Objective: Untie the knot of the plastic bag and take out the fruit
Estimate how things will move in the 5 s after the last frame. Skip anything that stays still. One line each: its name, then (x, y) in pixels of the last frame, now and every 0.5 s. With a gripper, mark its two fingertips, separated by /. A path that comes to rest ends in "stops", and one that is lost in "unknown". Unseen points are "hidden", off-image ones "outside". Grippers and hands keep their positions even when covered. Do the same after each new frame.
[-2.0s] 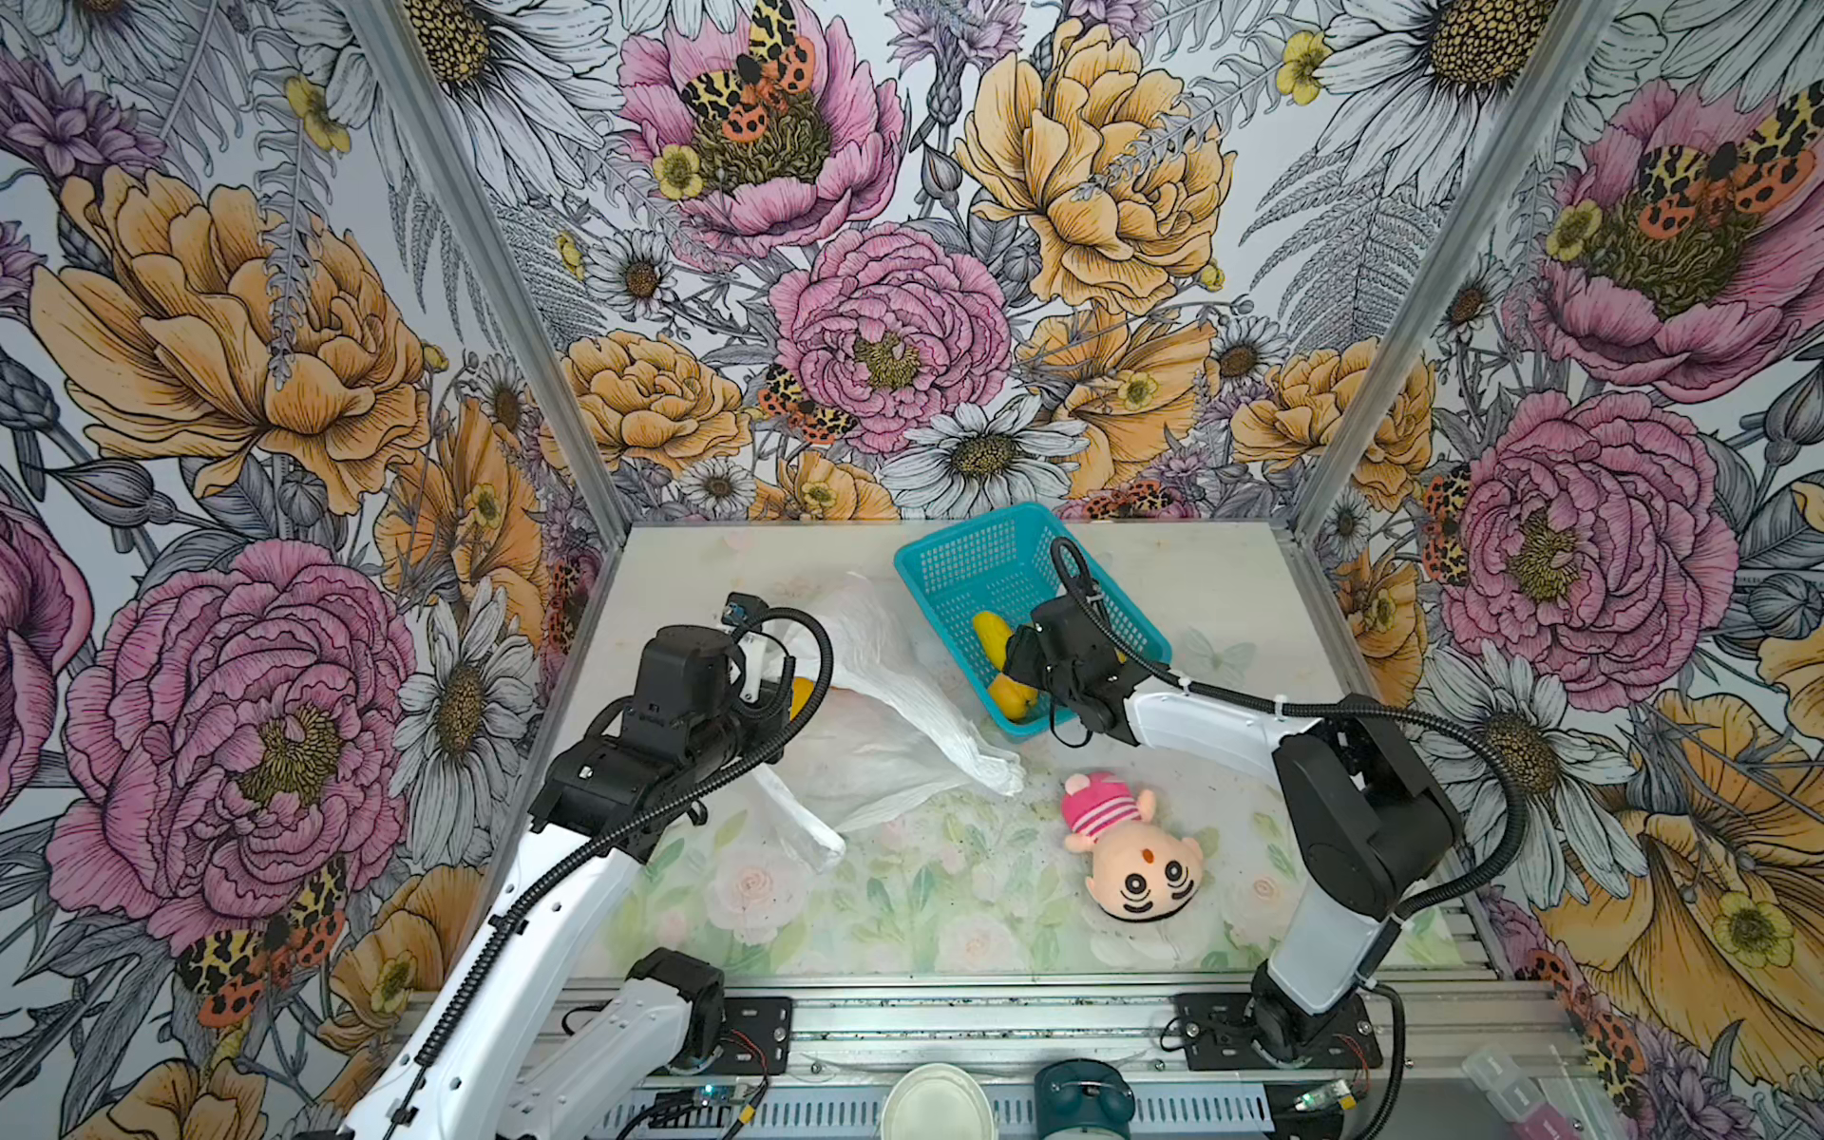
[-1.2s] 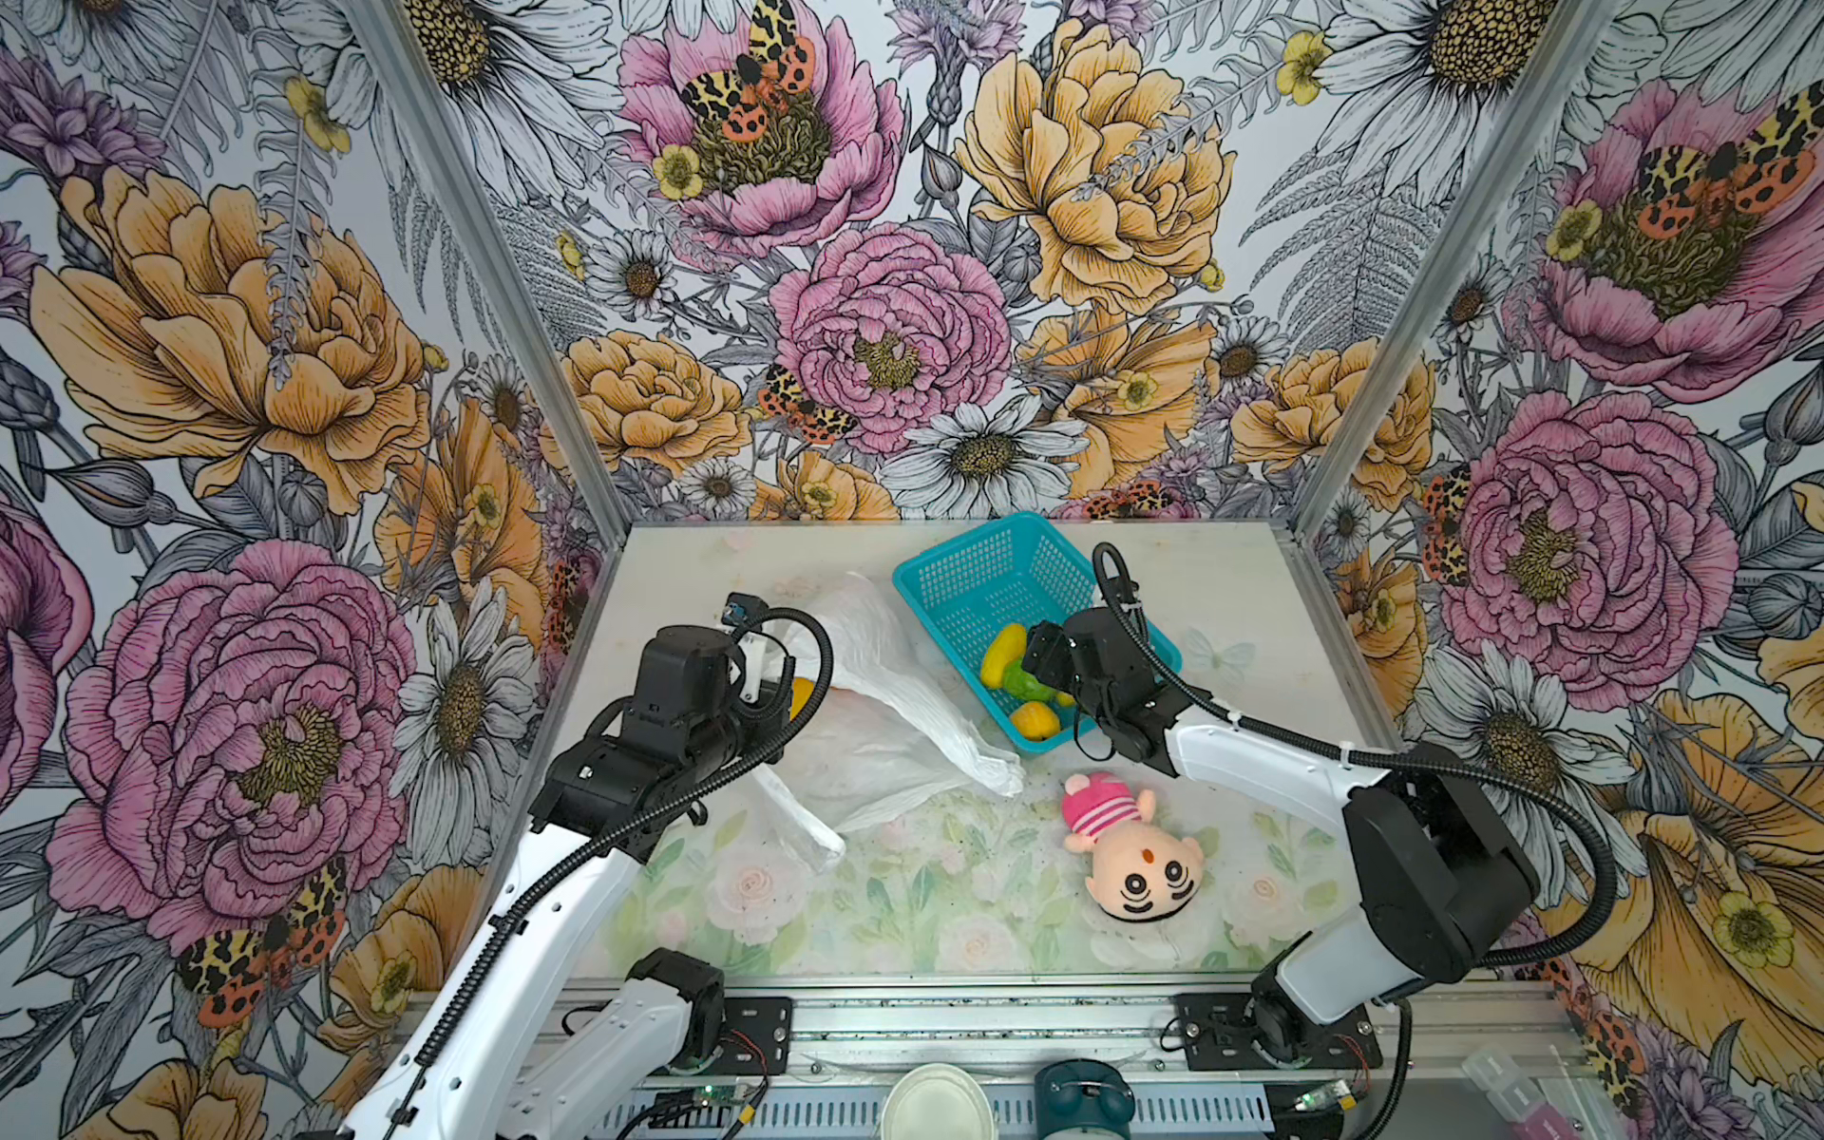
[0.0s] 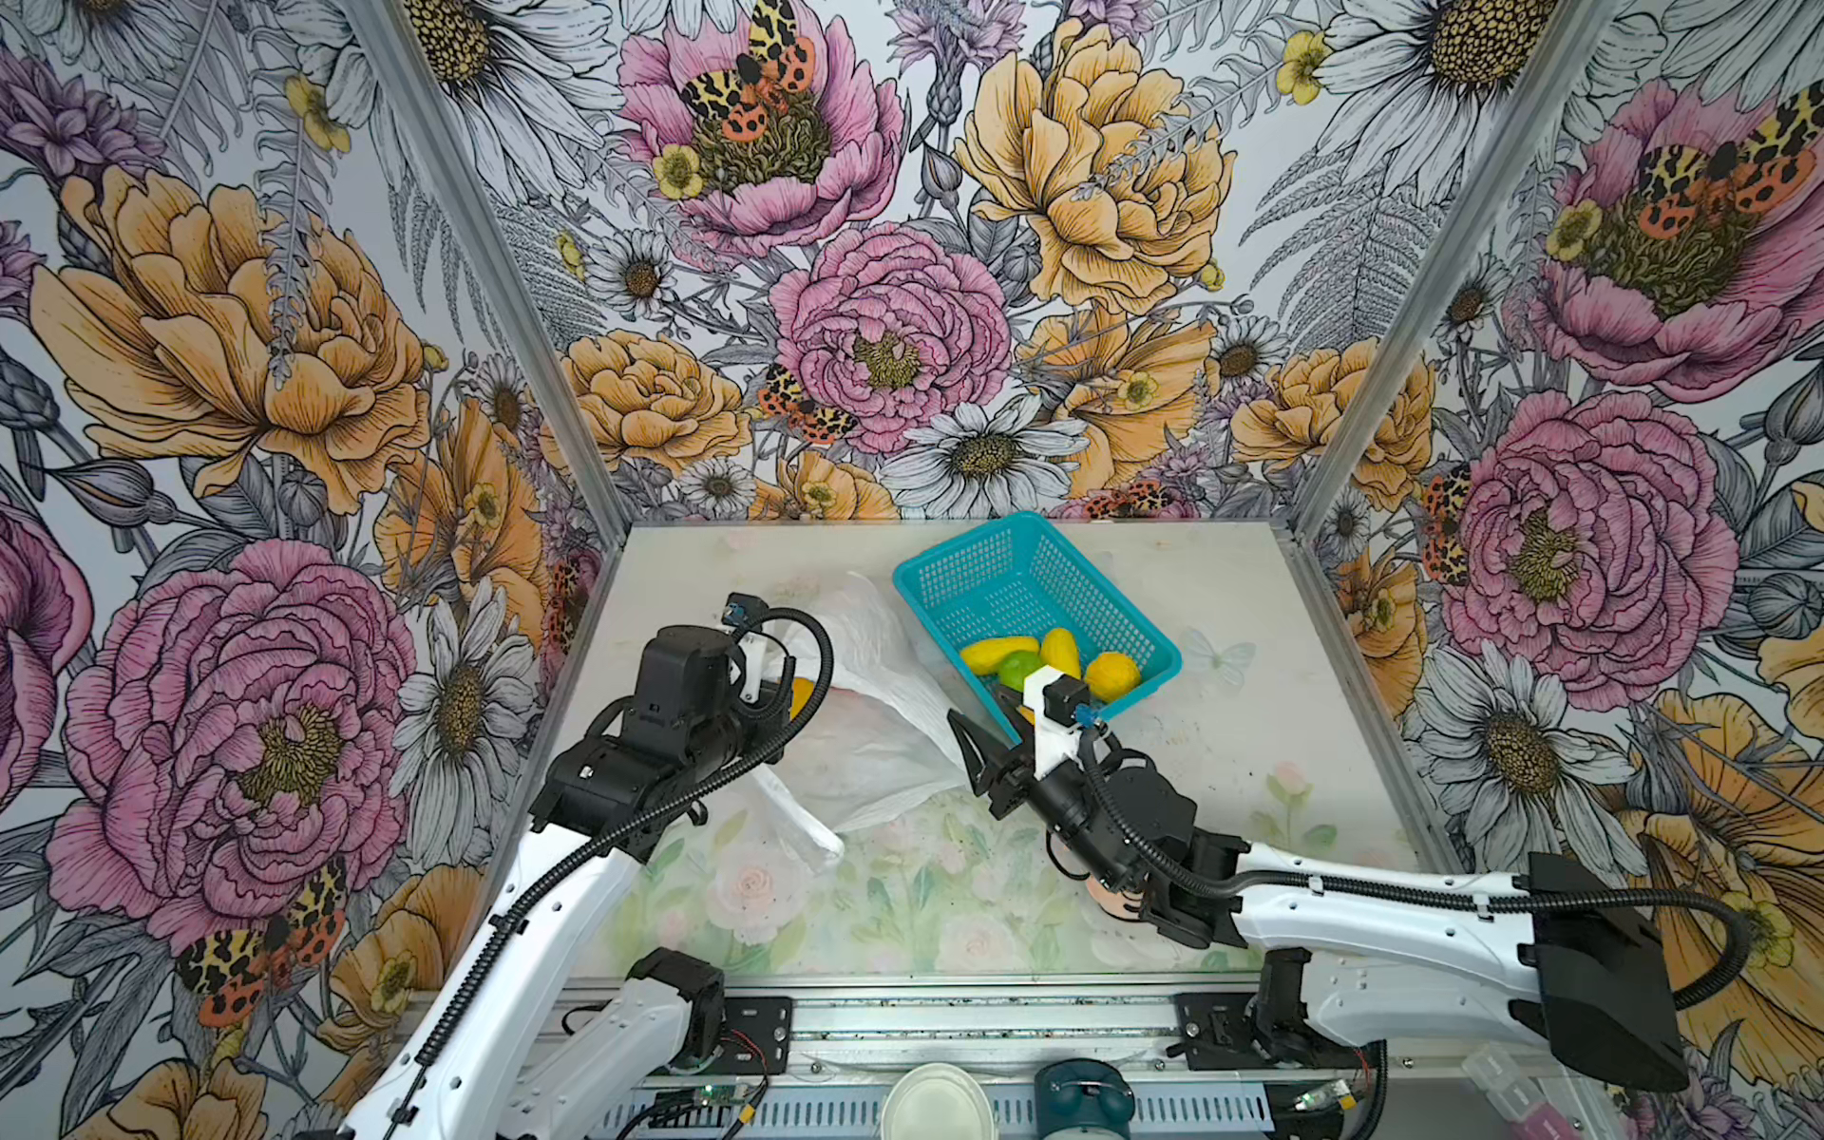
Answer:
white plastic bag: (872, 724) (872, 724) (865, 725) (846, 736) (835, 743) (830, 745) (827, 745) (833, 738) (841, 733) (846, 747) (832, 747)
long golden yellow fruit: (795, 698) (795, 698) (792, 701) (784, 707) hidden hidden hidden hidden hidden (826, 753) (816, 754)
robot's right gripper: (953, 711)/(992, 688) (834, 788)/(861, 762) (781, 776)/(814, 752) (714, 820)/(758, 788) (734, 812)/(779, 781) (767, 759)/(819, 739) (733, 733)/(799, 731) (742, 712)/(793, 722) (781, 730)/(807, 733) (817, 735)/(841, 733) (809, 749)/(833, 742)

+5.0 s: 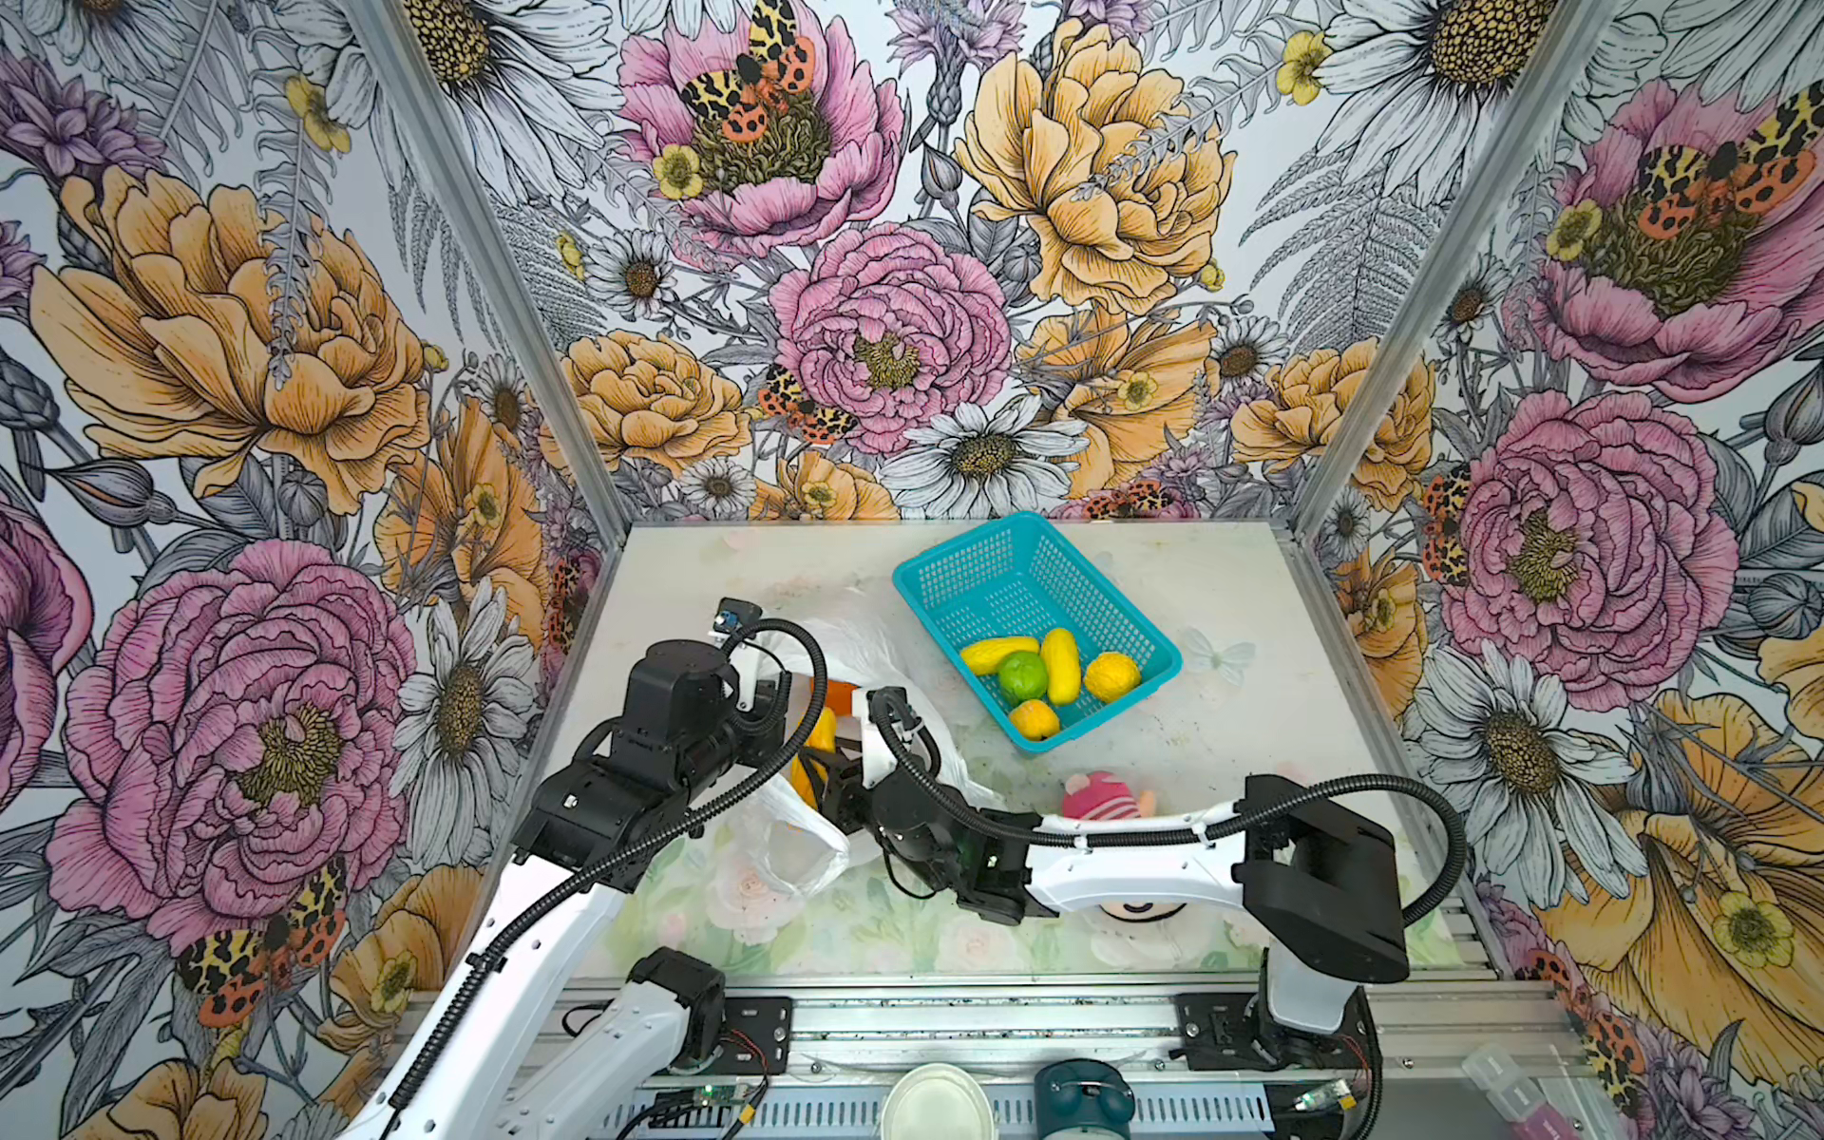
long golden yellow fruit: (812, 755) (869, 744) (983, 655) (1046, 581) (1054, 633) hidden (1035, 613) stops
robot's right gripper: (806, 749)/(830, 742) (867, 729)/(890, 722) (982, 640)/(1005, 638) (1043, 566)/(1067, 568) (1053, 611)/(1074, 610) (1034, 613)/(1075, 611) (1047, 604)/(1097, 602) (935, 675)/(975, 646) (813, 817)/(845, 776) (799, 805)/(836, 772) (818, 757)/(854, 736)

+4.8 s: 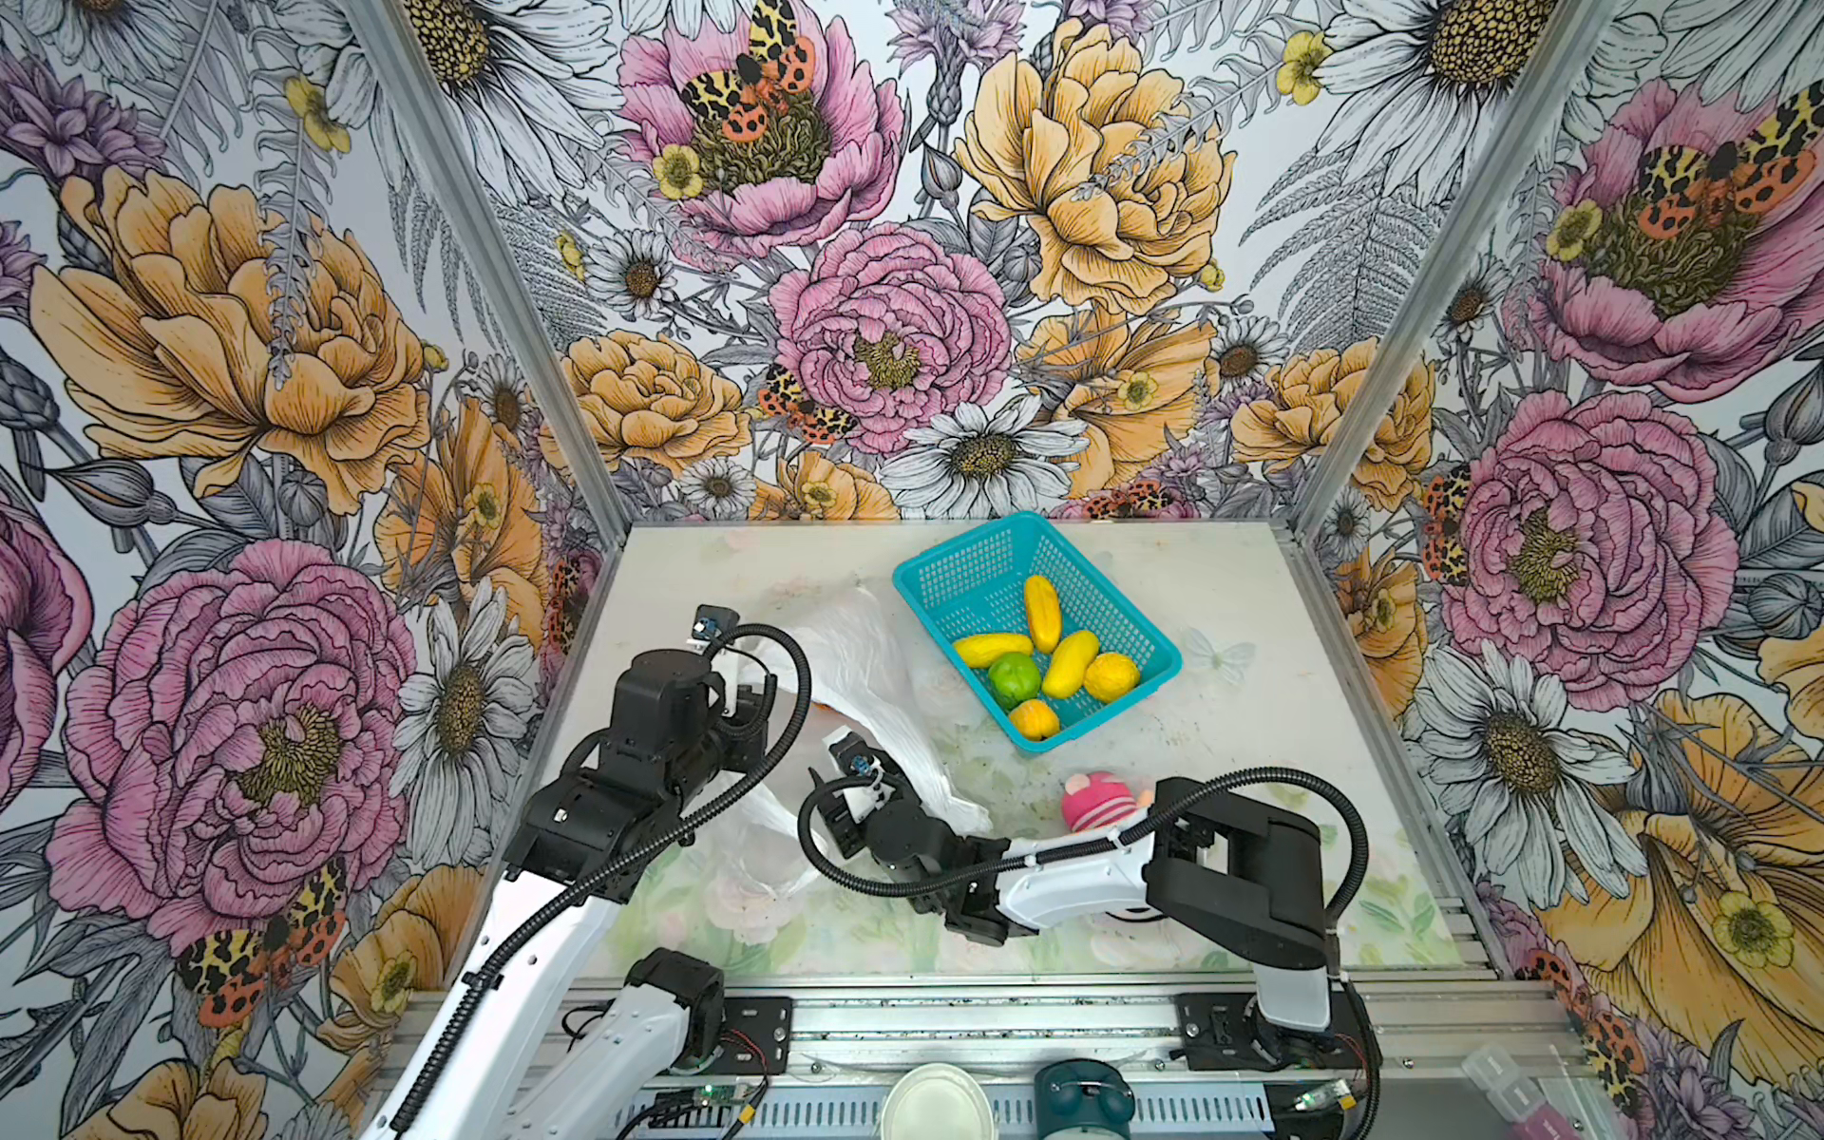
orange fruit: (824, 698) (809, 719) (799, 735) (799, 734) hidden hidden (812, 715) hidden hidden (821, 715) (823, 720)
robot's left gripper: (748, 692)/(750, 692) (765, 694)/(767, 695) (765, 689)/(767, 689) (772, 691)/(774, 692) (802, 702)/(804, 703) (808, 704)/(811, 705) (791, 691)/(793, 692) (785, 694)/(787, 694) (789, 695)/(792, 696) (787, 694)/(790, 695) (757, 688)/(759, 688)
robot's right gripper: (814, 769)/(851, 744) (823, 755)/(858, 737) (783, 797)/(826, 771) (760, 782)/(818, 755) (785, 754)/(850, 731) (799, 731)/(842, 718) (839, 747)/(865, 736) (775, 729)/(836, 702) (785, 714)/(846, 691) (811, 712)/(848, 697) (810, 737)/(849, 718)

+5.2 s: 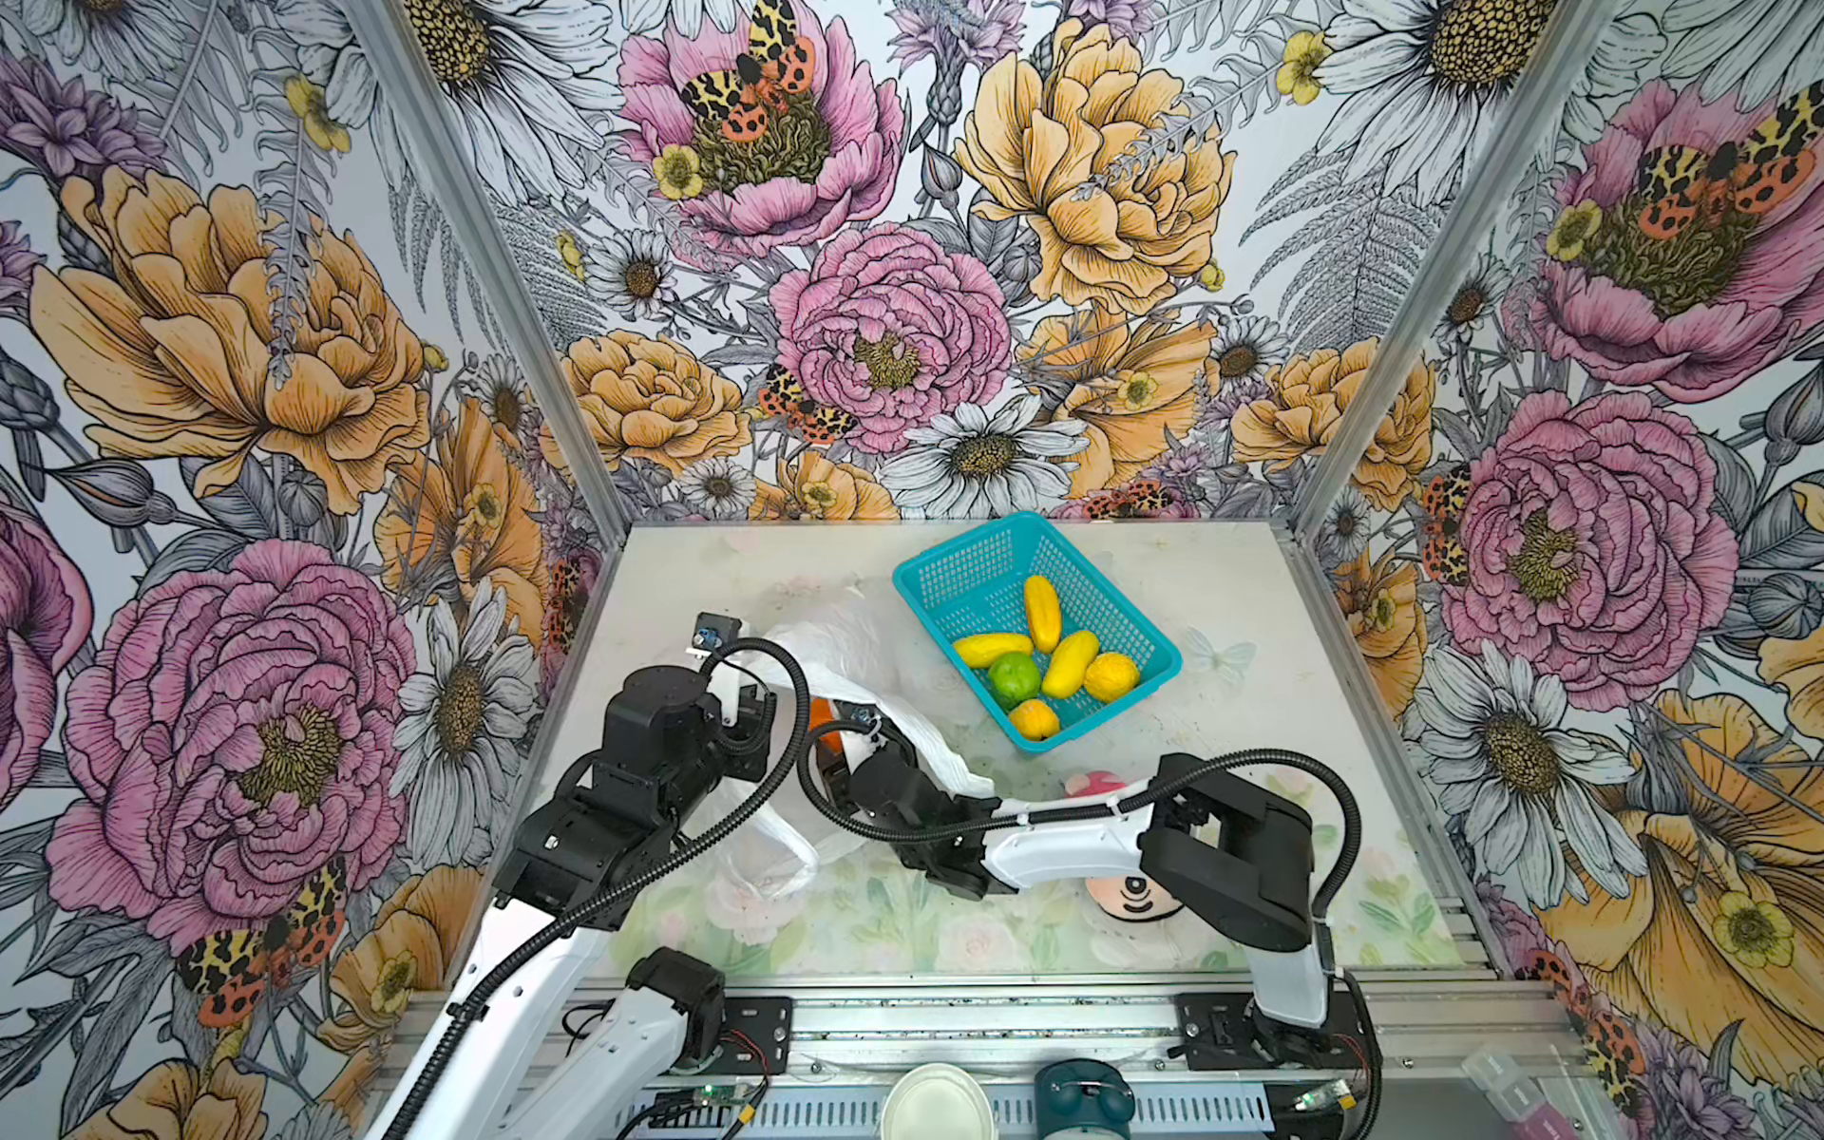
long golden yellow fruit: (1043, 610) (1043, 610) (1043, 610) (1043, 610) (1043, 610) (1043, 610) (1042, 610) (1037, 610) (1033, 608) (1005, 605) (1000, 604)
orange fruit: (824, 724) (911, 680) (904, 700) (890, 715) (1061, 621) (1072, 589) (1063, 597) (1063, 607) hidden (1046, 601) (1044, 603)
robot's right gripper: (817, 738)/(857, 717) (899, 690)/(943, 673) (881, 703)/(921, 686) (826, 778)/(863, 743) (1050, 625)/(1093, 620) (1051, 613)/(1087, 614) (1050, 611)/(1084, 612) (1045, 617)/(1099, 620) (1053, 595)/(1101, 597) (1052, 607)/(1088, 608) (1052, 611)/(1086, 612)

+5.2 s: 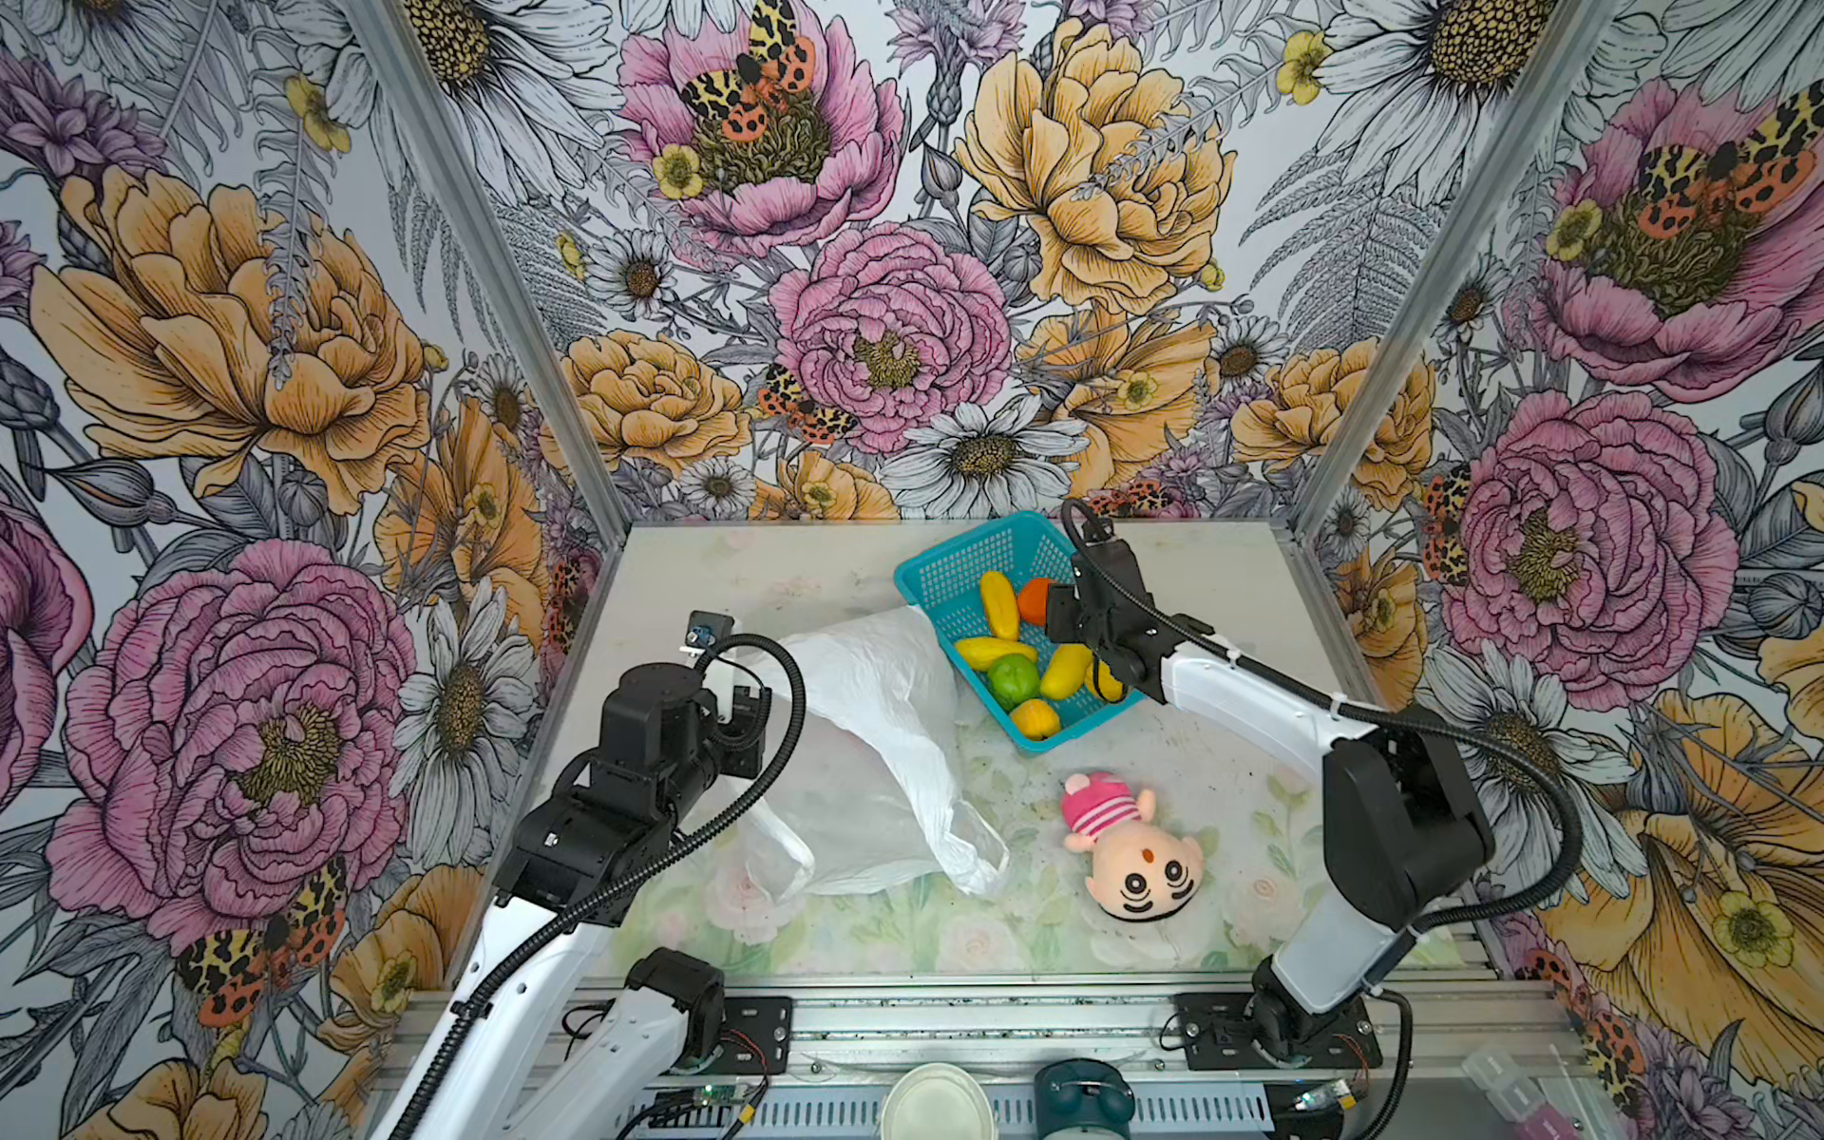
robot's right gripper: (1046, 598)/(1086, 598) (937, 693)/(978, 668) (783, 881)/(810, 841) (816, 831)/(842, 808) (812, 881)/(849, 841) (843, 881)/(859, 864) (839, 848)/(859, 831) (821, 817)/(851, 795) (876, 852)/(896, 832) (884, 835)/(891, 829) (883, 814)/(887, 811)

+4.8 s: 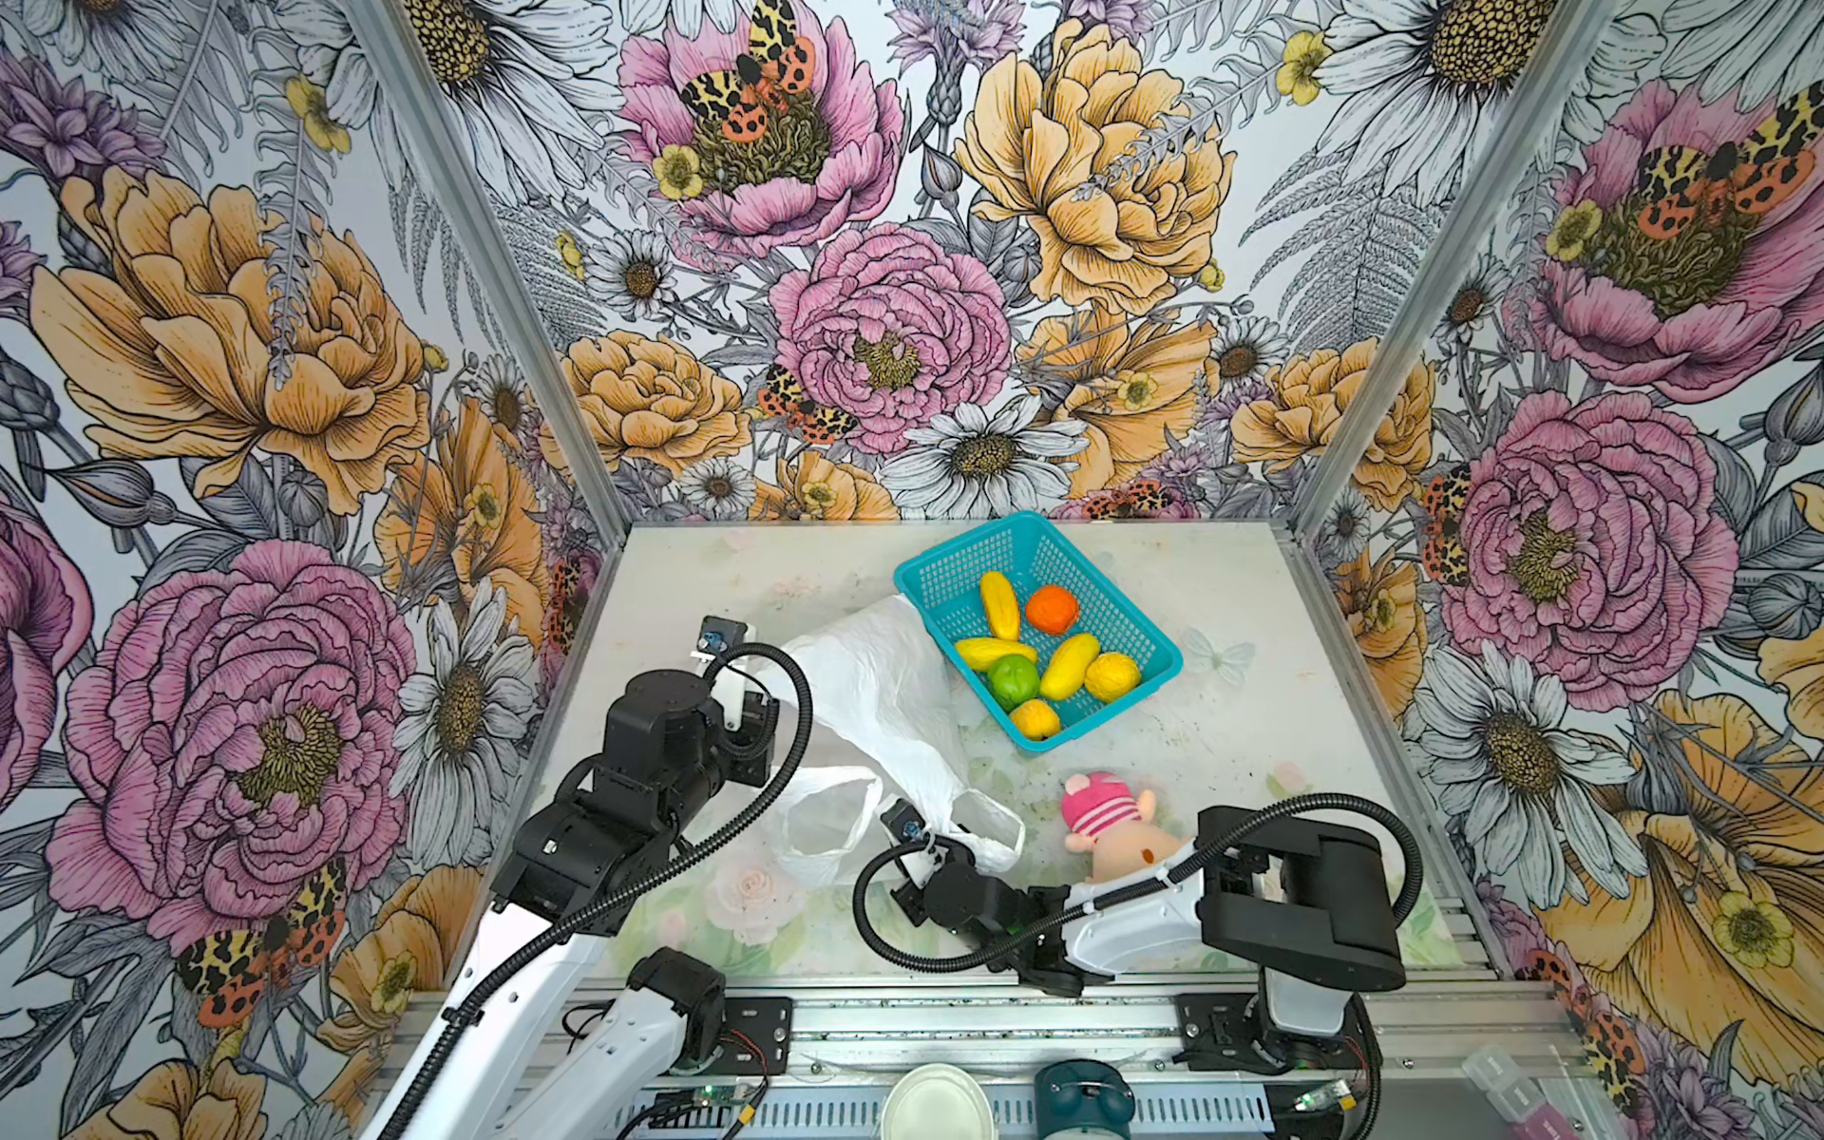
small red fruit: hidden hidden hidden hidden hidden hidden hidden hidden (848, 754) (914, 696) (979, 638)
robot's left gripper: (759, 693)/(761, 693) (759, 693)/(761, 693) (786, 701)/(788, 702) (821, 717)/(823, 718) (826, 720)/(828, 721) (834, 724)/(836, 726) (841, 730)/(843, 731) (804, 705)/(806, 706) (747, 687)/(749, 688) stops
robot's right gripper: (888, 827)/(893, 823) (876, 823)/(892, 809) (838, 788)/(872, 769) (825, 751)/(883, 734) (857, 722)/(913, 711) (837, 718)/(891, 702) (843, 690)/(889, 680) (843, 722)/(880, 708) (823, 763)/(862, 738) (880, 718)/(918, 688) (1042, 618)/(1082, 615)

